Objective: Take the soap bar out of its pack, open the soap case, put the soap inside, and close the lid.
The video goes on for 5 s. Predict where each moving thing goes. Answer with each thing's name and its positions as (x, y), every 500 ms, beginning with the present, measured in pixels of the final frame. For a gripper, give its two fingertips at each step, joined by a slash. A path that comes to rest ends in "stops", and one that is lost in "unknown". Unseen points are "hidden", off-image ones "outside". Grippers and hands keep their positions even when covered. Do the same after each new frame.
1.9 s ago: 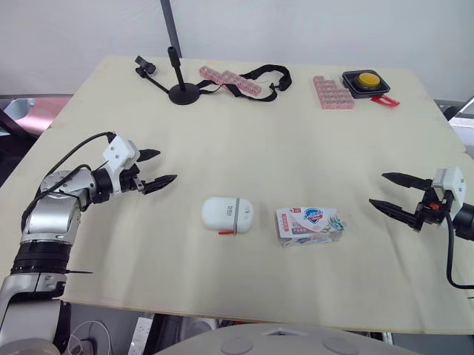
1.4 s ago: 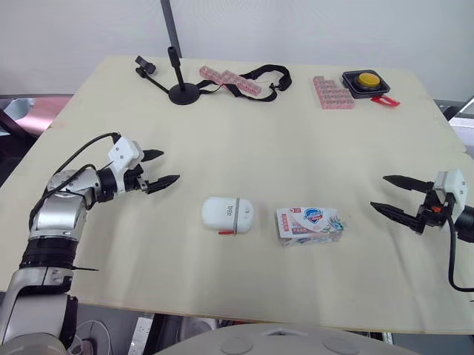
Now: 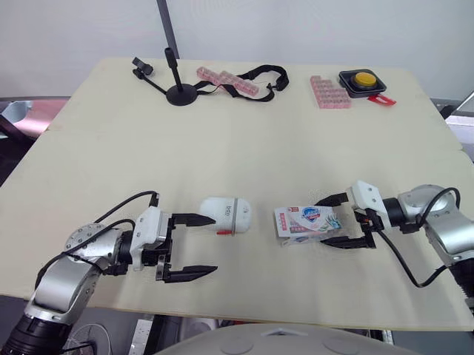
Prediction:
printed soap carton: (309, 226) (309, 226) (307, 225) (306, 224) (305, 221) (304, 219) (306, 216) (308, 210) (310, 203) (345, 191) (407, 159)
pink soap bar: hidden hidden hidden hidden (293, 221) (293, 220) (295, 218) (293, 212) (286, 204) stops
right gripper: (313, 206)/(319, 241) (317, 205)/(321, 241) (323, 206)/(320, 237) (326, 206)/(320, 234) (329, 206)/(320, 230) (330, 205)/(321, 227) (332, 201)/(324, 223) (335, 193)/(328, 210) (335, 188)/(330, 197) (369, 181)/(365, 189) (425, 168)/(421, 169)

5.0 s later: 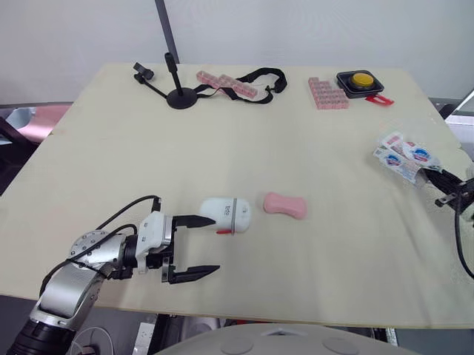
printed soap carton: (407, 159) (410, 165) (408, 172) (405, 176) stops
white soap case body: (219, 215) (219, 215) (219, 215) (219, 215) (219, 215) (219, 215) (219, 215) (220, 214) (221, 210) (223, 207) (234, 202)
white soap case lid: (244, 216) (244, 216) (244, 216) (244, 216) (244, 216) (244, 216) (244, 216) (245, 214) (247, 210) (249, 206) (261, 202)
left gripper: (216, 222)/(220, 266) (216, 221)/(221, 265) (217, 221)/(222, 265) (218, 221)/(223, 265) (210, 212)/(214, 254) (201, 198)/(204, 235) (210, 195)/(210, 231) (217, 195)/(215, 230) (220, 192)/(218, 227) (222, 190)/(222, 224) (233, 184)/(233, 220)
right gripper: (425, 168)/(421, 169) (432, 174)/(419, 176) (438, 178)/(411, 182) (421, 171)/(392, 187) (372, 181)/(359, 214) (338, 215)/(339, 256) (330, 214)/(331, 253) (324, 211)/(325, 250) (321, 213)/(322, 250) (318, 214)/(319, 249) (301, 209)/(299, 233)

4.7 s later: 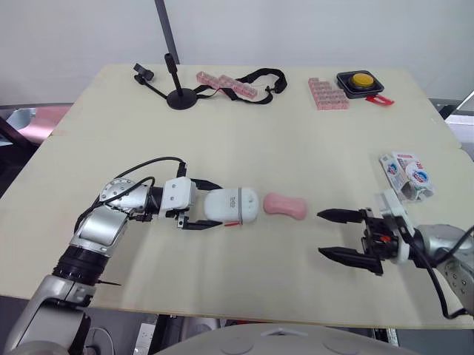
printed soap carton: (405, 176) (405, 176) (412, 178) (416, 180) (416, 180) (417, 180) (419, 182) (421, 184) (422, 184) (420, 183) (410, 178)
white soap case body: (224, 206) (240, 200) (247, 200) (248, 200) (250, 199) (251, 198) (251, 197) (250, 197) (250, 197) (246, 201) (240, 211)
white soap case lid: (250, 205) (269, 200) (277, 200) (279, 200) (283, 199) (297, 197) (326, 192) (355, 188) (363, 182) (362, 181) (355, 178)
grey ribbed soap tray: hidden hidden hidden hidden hidden hidden hidden (257, 197) (256, 197) (252, 201) (247, 212)
left gripper: (223, 189)/(223, 223) (239, 181)/(239, 218) (246, 179)/(246, 217) (247, 179)/(247, 217) (248, 178)/(248, 216) (248, 177)/(249, 215) (247, 177)/(248, 215) (246, 177)/(248, 215) (245, 178)/(248, 215) (242, 183)/(244, 219) (237, 192)/(236, 229)
right gripper: (316, 214)/(318, 249) (290, 205)/(286, 222) (280, 199)/(272, 206) (282, 196)/(273, 201) (286, 196)/(277, 199) (301, 193)/(291, 197) (331, 188)/(320, 195) (362, 183)/(349, 192) (372, 173)/(353, 189) (352, 160)/(342, 189) (332, 195)/(332, 234)

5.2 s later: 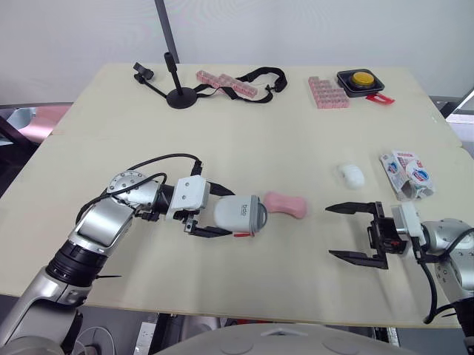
white soap case body: (238, 214) (240, 222) (236, 225) (235, 224) (236, 225) (224, 227) (212, 227) (207, 227) (209, 226) (207, 229) (206, 231)
grey ribbed soap tray: (244, 216) (247, 223) (243, 227) (249, 229) (261, 234) (260, 237) (260, 238) stops
left gripper: (236, 195)/(233, 233) (240, 203)/(233, 238) (236, 206)/(229, 240) (236, 205)/(228, 239) (236, 206)/(228, 240) (224, 208)/(215, 241) (214, 209)/(204, 242) (211, 208)/(201, 243) (211, 206)/(204, 240) (205, 198)/(202, 236) (194, 196)/(196, 237)
right gripper: (324, 209)/(328, 251) (324, 207)/(327, 248) (323, 208)/(324, 248) (322, 208)/(322, 247) (321, 209)/(321, 247) (321, 211)/(324, 252) (322, 215)/(326, 258) (322, 217)/(326, 260) (321, 216)/(326, 258) (321, 214)/(324, 256) (315, 208)/(317, 248)

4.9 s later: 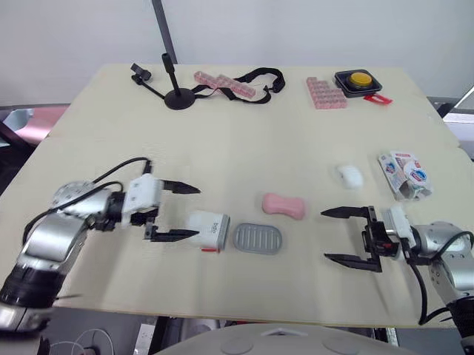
pink soap bar: (282, 206) (282, 206) (282, 206) (282, 206) (281, 204) (275, 208) (265, 217) (256, 225) (253, 230) (254, 232) (256, 234)
left gripper: (201, 192)/(200, 232) (170, 215)/(181, 254) (190, 254)/(203, 302) (203, 248)/(218, 296) (205, 247)/(219, 296) (202, 248)/(216, 296) (197, 249)/(211, 295) (192, 250)/(206, 295) (190, 249)/(204, 293) (191, 247)/(205, 290) (189, 246)/(201, 291)
right gripper: (320, 213)/(323, 254) (297, 186)/(293, 223) (278, 183)/(273, 214) (278, 189)/(273, 219) (276, 192)/(272, 214) (270, 198)/(266, 217) (261, 205)/(257, 226) (252, 213)/(247, 235) (249, 215)/(244, 241) (249, 212)/(244, 245) (261, 191)/(256, 226)

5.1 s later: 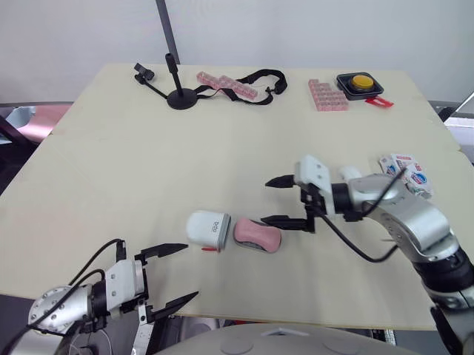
white soap case body: (206, 231) (206, 231) (206, 231) (206, 231) (206, 230) (204, 228) (202, 225) (202, 223) (203, 221) stops
left gripper: (189, 246)/(199, 291) (191, 214)/(192, 258) (200, 205)/(194, 245) (208, 211)/(198, 250) (212, 210)/(203, 248) (210, 209)/(202, 245) (208, 207)/(201, 242) (208, 205)/(200, 240) (209, 203)/(201, 238) stops
right gripper: (264, 184)/(260, 219) (284, 205)/(290, 249) (286, 208)/(291, 252) (285, 210)/(289, 254) (289, 212)/(292, 254) (299, 212)/(301, 253) (310, 213)/(311, 253) (299, 213)/(299, 252) (270, 213)/(267, 250) (261, 215)/(256, 249) (259, 216)/(253, 243)

